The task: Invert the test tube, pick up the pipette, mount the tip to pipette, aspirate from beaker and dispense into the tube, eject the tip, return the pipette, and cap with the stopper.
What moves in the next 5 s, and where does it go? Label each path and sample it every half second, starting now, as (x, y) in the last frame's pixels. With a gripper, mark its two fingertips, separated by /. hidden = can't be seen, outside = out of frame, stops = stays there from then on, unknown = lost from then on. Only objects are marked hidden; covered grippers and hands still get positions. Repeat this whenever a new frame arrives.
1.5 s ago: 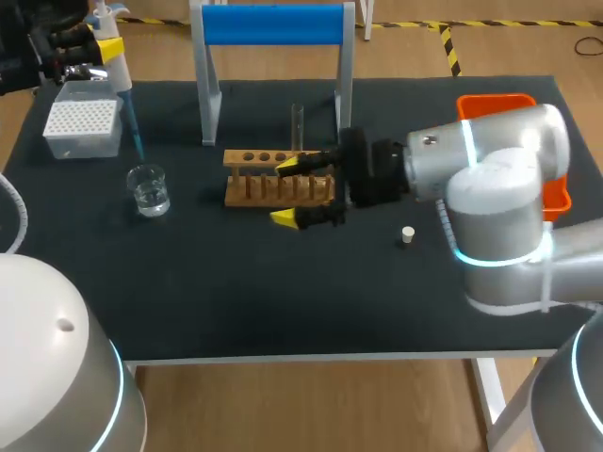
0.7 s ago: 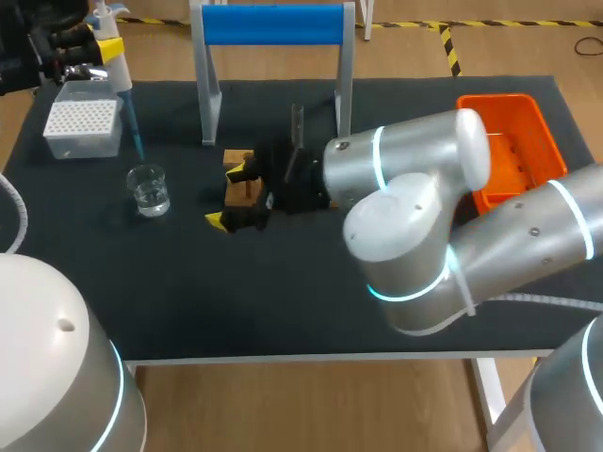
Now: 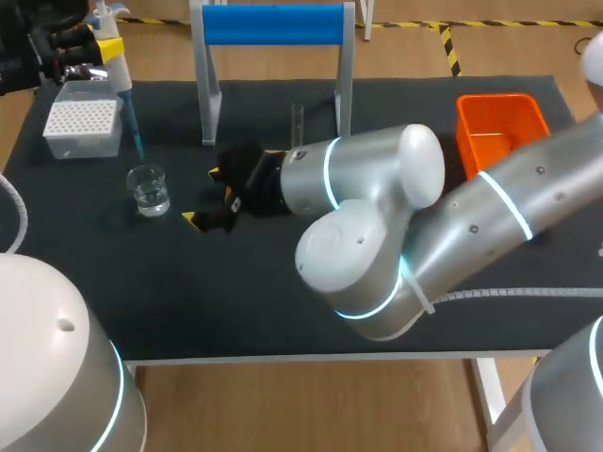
white pipette with blue tip: (119, 73) (119, 73) (119, 73) (119, 73) (119, 74) (121, 81) (123, 92) (126, 102) (127, 109) (127, 114) (128, 119)
robot's left gripper: (117, 33)/(122, 40) (117, 33)/(122, 40) (117, 33)/(122, 40) (117, 33)/(122, 40) (117, 33)/(122, 40) (120, 41)/(125, 49) (123, 56)/(128, 64) (125, 65)/(130, 72) (126, 70)/(131, 78) (126, 75)/(131, 83) (126, 83)/(131, 91)

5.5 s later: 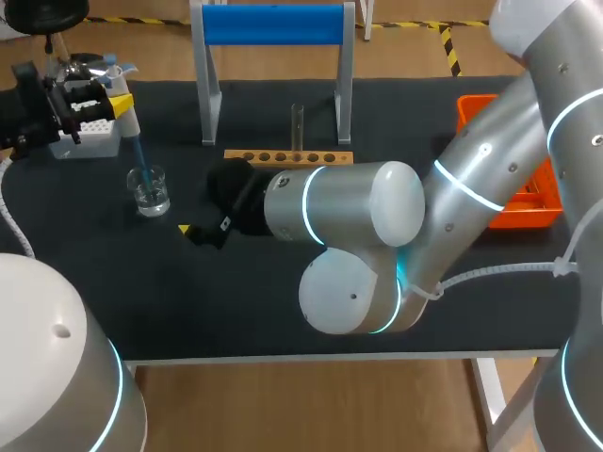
robot's right gripper: (181, 227)/(207, 189) (181, 227)/(207, 189) (181, 227)/(207, 189) (181, 227)/(207, 189) (181, 227)/(207, 189) (181, 227)/(207, 189) (181, 226)/(207, 188) (190, 220)/(215, 180) (210, 182)/(236, 144) (218, 144)/(243, 106) (214, 116)/(230, 78)

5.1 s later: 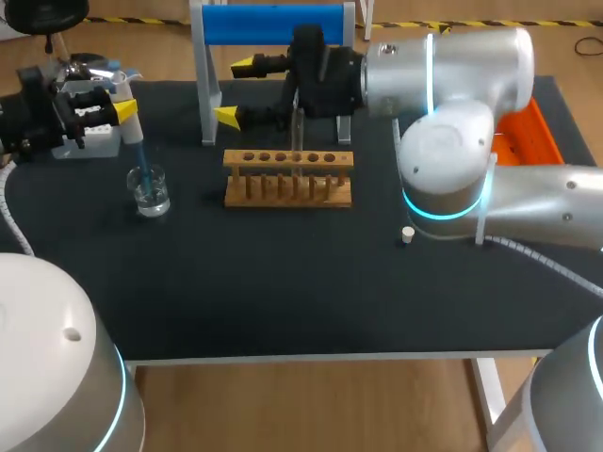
robot's right gripper: (213, 112)/(226, 74) (214, 98)/(210, 59) (195, 80)/(187, 56) (176, 60)/(175, 60) (153, 51)/(153, 51) (138, 47)/(138, 47) (121, 49)/(121, 49) (108, 49)/(108, 49) (98, 53)/(98, 53) (94, 55)/(94, 55) (94, 58)/(94, 58)

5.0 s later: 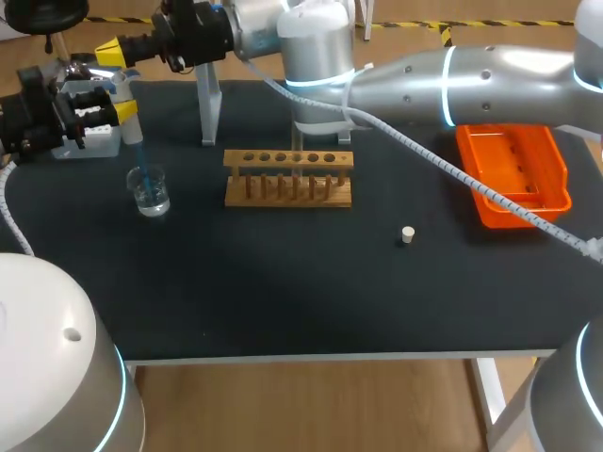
robot's right gripper: (94, 58)/(94, 58) (95, 64)/(95, 64) (98, 74)/(98, 74) (95, 68)/(95, 68) (106, 46)/(102, 33) (187, 53)/(177, 22) (261, 68)/(253, 36) (305, 87)/(298, 55) (314, 109)/(306, 78) (311, 133)/(305, 101) (303, 145)/(298, 113)

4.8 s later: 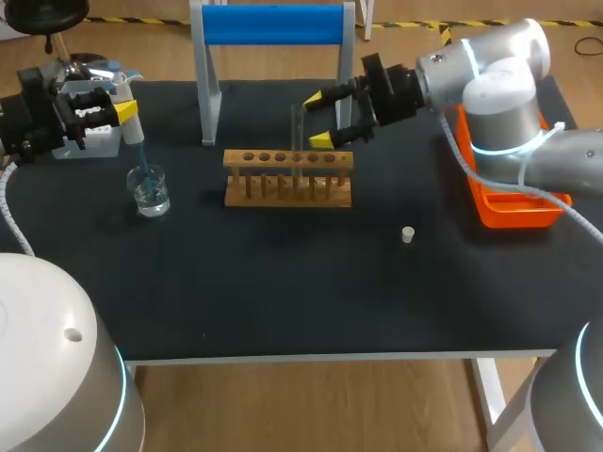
white pipette with blue tip: (131, 132) (131, 132) (131, 132) (131, 132) (131, 132) (131, 132) (132, 130) (135, 118) (138, 102) (159, 79) (179, 56)
robot's left gripper: (130, 94)/(135, 102) (130, 94)/(135, 102) (130, 94)/(135, 102) (130, 94)/(135, 102) (130, 94)/(135, 102) (130, 94)/(135, 102) (130, 93)/(135, 101) (135, 79)/(140, 88) (135, 62)/(140, 72) (148, 39)/(153, 49) (170, 16)/(176, 24)
robot's right gripper: (308, 142)/(302, 110) (295, 149)/(291, 116) (287, 148)/(287, 115) (281, 151)/(281, 117) stops

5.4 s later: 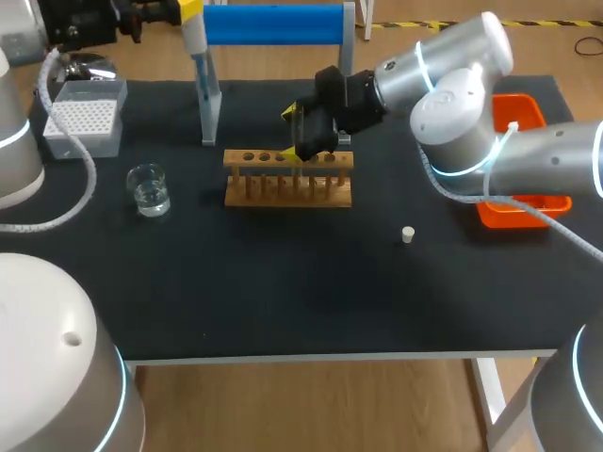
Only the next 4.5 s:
white pipette with blue tip: (196, 38) (236, 22) (264, 14) (277, 10) (282, 8) (283, 6) (285, 5) (286, 6) (287, 9) (287, 14)

